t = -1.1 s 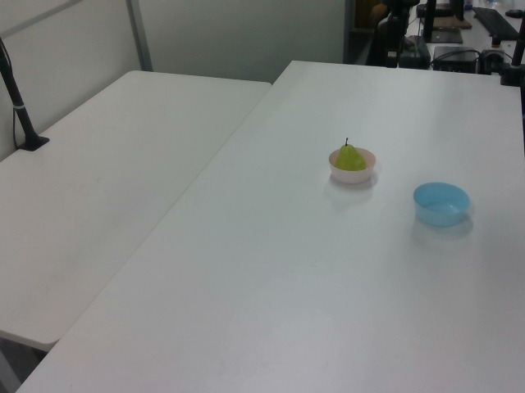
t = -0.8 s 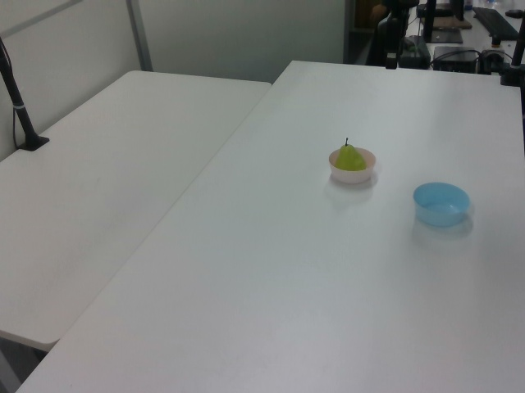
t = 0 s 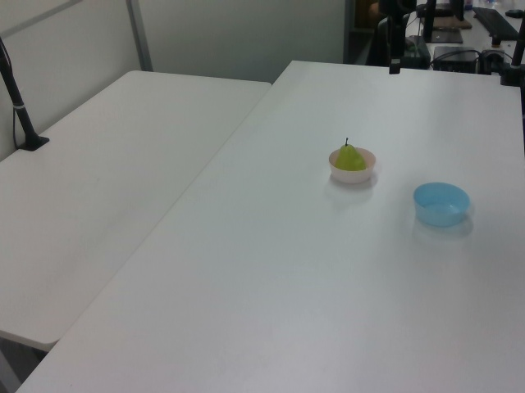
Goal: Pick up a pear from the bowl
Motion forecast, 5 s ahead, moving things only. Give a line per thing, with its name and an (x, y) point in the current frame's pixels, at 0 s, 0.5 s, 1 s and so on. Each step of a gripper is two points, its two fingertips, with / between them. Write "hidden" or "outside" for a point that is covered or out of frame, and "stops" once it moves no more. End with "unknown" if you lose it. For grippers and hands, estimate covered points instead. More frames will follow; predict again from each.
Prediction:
green pear: (350, 161) (350, 161) (350, 161) (350, 161) (349, 148) (351, 107) (363, 78) (367, 80) (367, 106) (367, 117) (367, 116)
gripper: (393, 57)/(394, 73) (360, 89)/(364, 106) (348, 132)/(350, 151) (351, 152)/(352, 166) (348, 153)/(349, 164) (353, 102)/(353, 111) (366, 72)/(365, 80) (371, 73)/(369, 80) (369, 103)/(367, 111) (371, 110)/(368, 118) (370, 80)/(366, 94)

